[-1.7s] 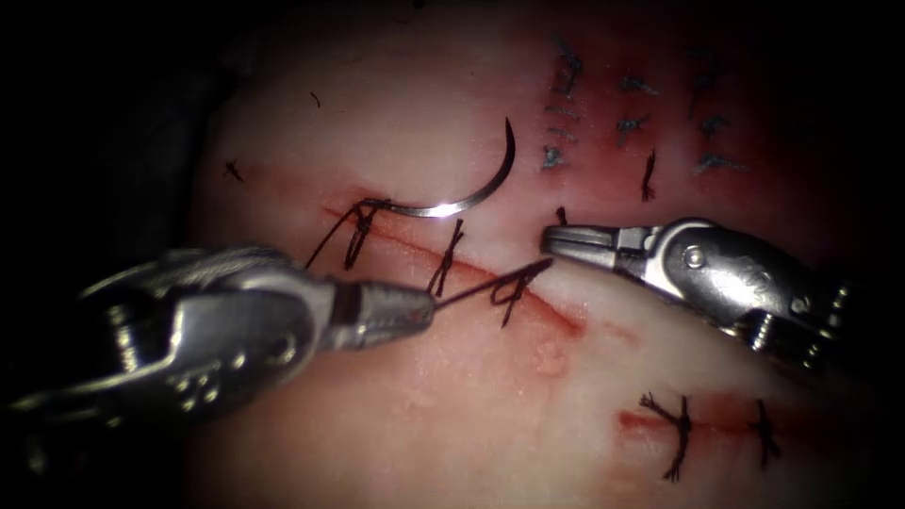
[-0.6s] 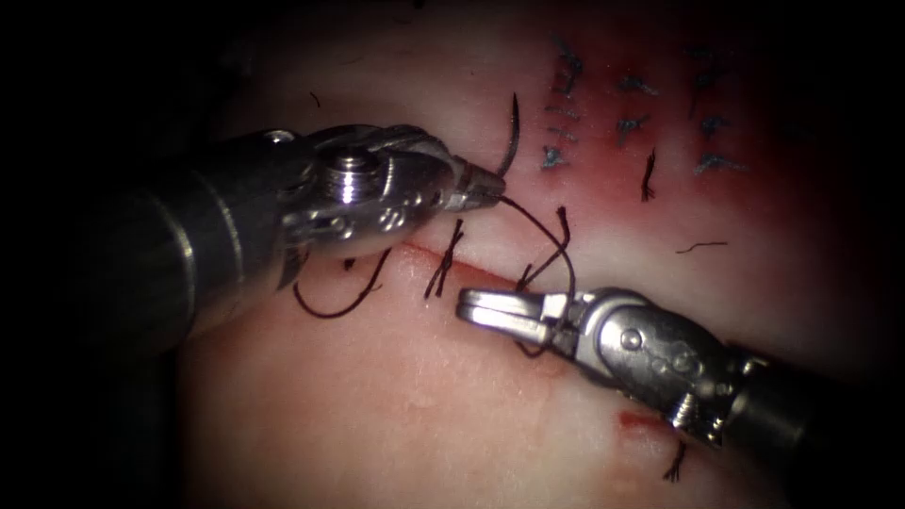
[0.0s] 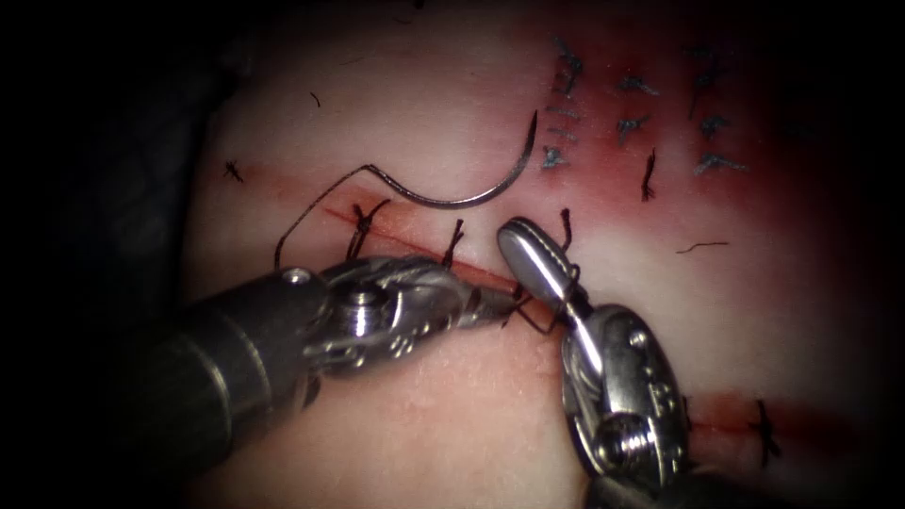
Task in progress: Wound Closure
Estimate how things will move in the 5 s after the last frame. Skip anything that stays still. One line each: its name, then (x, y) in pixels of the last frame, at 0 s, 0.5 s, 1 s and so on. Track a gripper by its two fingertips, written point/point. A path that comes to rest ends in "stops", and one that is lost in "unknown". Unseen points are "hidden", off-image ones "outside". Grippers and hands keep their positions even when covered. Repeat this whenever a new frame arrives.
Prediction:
curved suture needle: (468, 188) (468, 188) (468, 188) (468, 188) (470, 188) (478, 188) (502, 153) (223, 264) (239, 269) stops
long black suture thread: (410, 291) (416, 296) (421, 297) (421, 297) (421, 284) (417, 221) (458, 136) (452, 136) (461, 133) (454, 141) (473, 152)
short black suture tail: (566, 229) (566, 229) (566, 229) (565, 229) (561, 234) (546, 263) (529, 301) (515, 322) (515, 320) (496, 347) (501, 362)
left gripper: (516, 298)/(513, 307) (521, 305)/(518, 315) (525, 305)/(523, 314) (523, 308)/(520, 318) (514, 289)/(511, 299) (485, 180)/(481, 191) (529, 13)/(526, 25) outside outside outside (511, 2)/(514, 5)
right gripper: (499, 233)/(512, 221) (503, 237)/(559, 218) (534, 215)/(599, 203) (534, 199)/(576, 193) (547, 212)/(561, 208) (529, 245)/(543, 238) (513, 288)/(530, 283) (499, 312)/(515, 305) (499, 308)/(515, 303) (485, 342)/(515, 331) (520, 344)/(599, 308)

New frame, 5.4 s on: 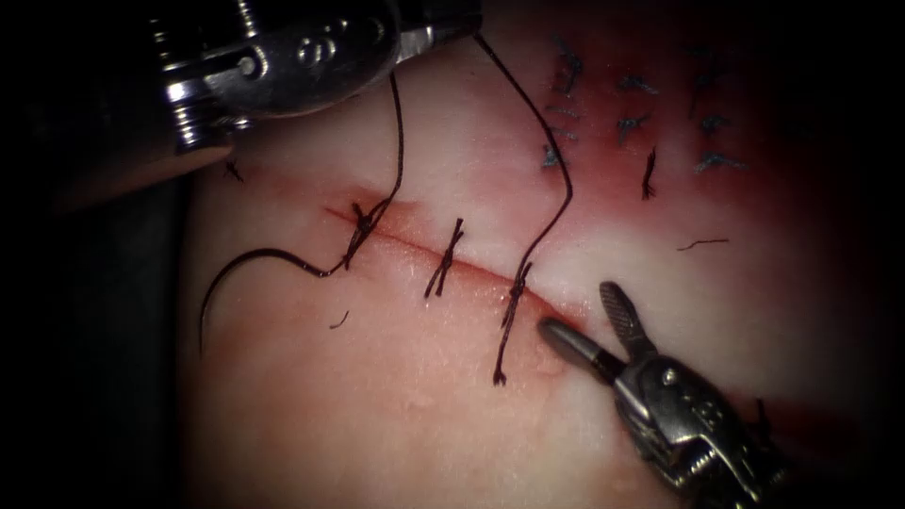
curved suture needle: (240, 270) (239, 270) (240, 274) (247, 290) (246, 291) (245, 294) (240, 320) stops
long black suture thread: (470, 158) (454, 162) (443, 169) (437, 192) (436, 195) (481, 184) (520, 410) (479, 423) (438, 436) (413, 444) (413, 444)
left gripper: (478, 10)/(481, 25) (474, 19)/(477, 36) (473, 25)/(476, 44) (477, 31)/(480, 51) (488, 33)/(492, 52) (505, 51)/(509, 72) (530, 344)/(534, 362) (424, 387)/(425, 419) (318, 429)/(315, 475) (301, 429)/(296, 482) (416, 362)/(412, 414)
right gripper: (540, 324)/(607, 283) (508, 311)/(572, 263) (476, 291)/(538, 238) (450, 264)/(509, 210) (423, 254)/(481, 199) (441, 219)/(452, 208) (583, 252)/(631, 198) (608, 239)/(658, 177) (633, 227)/(685, 157) (641, 240)/(691, 163) (625, 291)/(667, 210)

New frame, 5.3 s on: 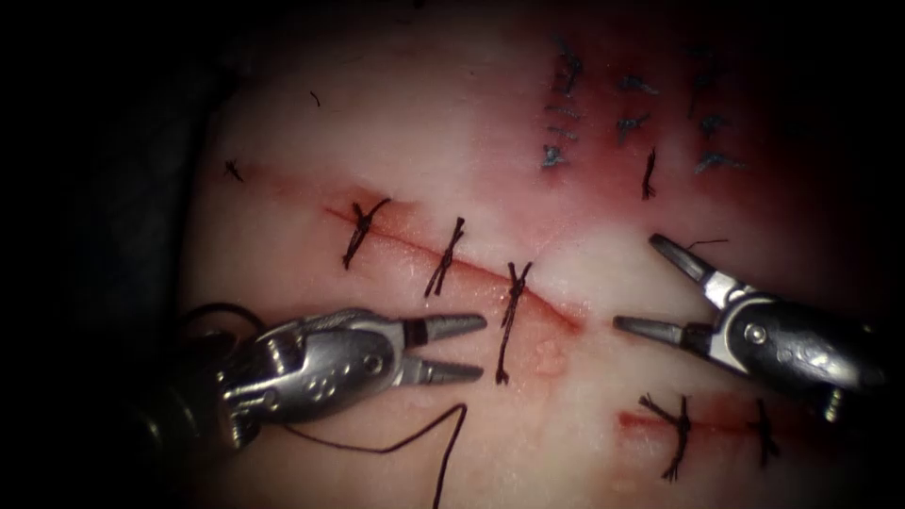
long black suture thread: (413, 444) (413, 444) (413, 444) (413, 444) (413, 444) (413, 444) (413, 444) (413, 444) (421, 445) (430, 445) (443, 449)
short black suture tail: (501, 362) (501, 364) (496, 363) (493, 356) (493, 354) (498, 353) (499, 358) (499, 365) (571, 353) (642, 342) (648, 341)
left gripper: (485, 322)/(482, 373) (502, 353)/(501, 383) (511, 371)/(510, 383) (510, 360)/(509, 372) (511, 351)/(511, 364) (518, 349)/(518, 362) (518, 361)/(517, 373) (515, 375)/(513, 386) (589, 363)/(588, 374) (664, 352)/(662, 363) (661, 338)/(664, 363)
right gripper: (615, 322)/(652, 238) (606, 329)/(642, 246) (593, 340)/(627, 258) (557, 361)/(577, 279) (508, 365)/(520, 285) (464, 356)/(471, 270) (435, 339)/(438, 283) (409, 321)/(410, 305) (582, 314)/(603, 273) (754, 307)/(796, 240) (777, 314)/(820, 239)

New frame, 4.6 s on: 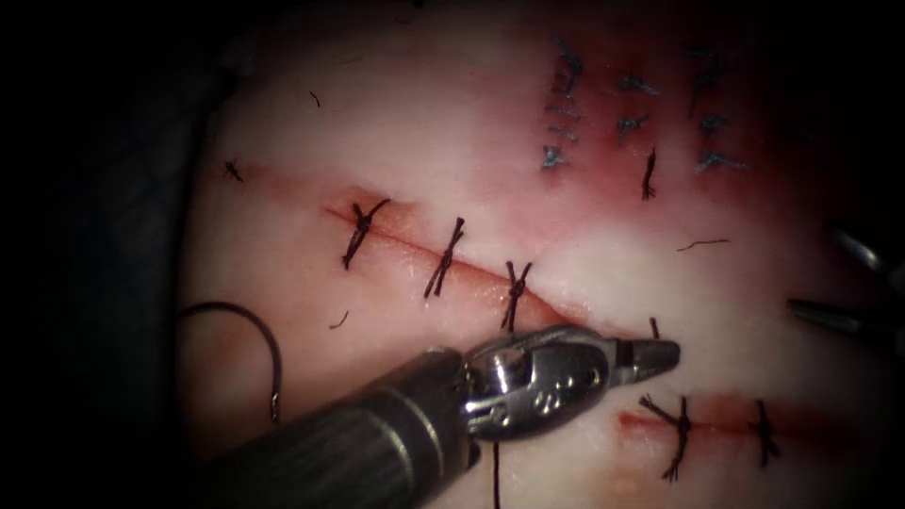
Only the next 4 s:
long black suture thread: (431, 445) (445, 450) (460, 455) (382, 481) (361, 484) (396, 478) stops
short black suture tail: (656, 339) (646, 341) (635, 344) (595, 390) (598, 428) (547, 409) (527, 418) (537, 418) (537, 418)
left gripper: (679, 349)/(677, 361) (657, 336)/(660, 363) (635, 322)/(643, 366) (597, 365)/(608, 417) (605, 397)/(617, 469) (560, 392)/(568, 457) (385, 370)/(394, 436) (378, 363)/(393, 437) (322, 274)/(340, 358)
right gripper: (789, 305)/(834, 233) (774, 316)/(817, 240) (759, 327)/(799, 247) (749, 331)/(788, 252) (740, 345)/(776, 264) (731, 352)/(769, 270) (721, 352)/(758, 273) (672, 394)/(710, 304) (680, 381)/(711, 278)

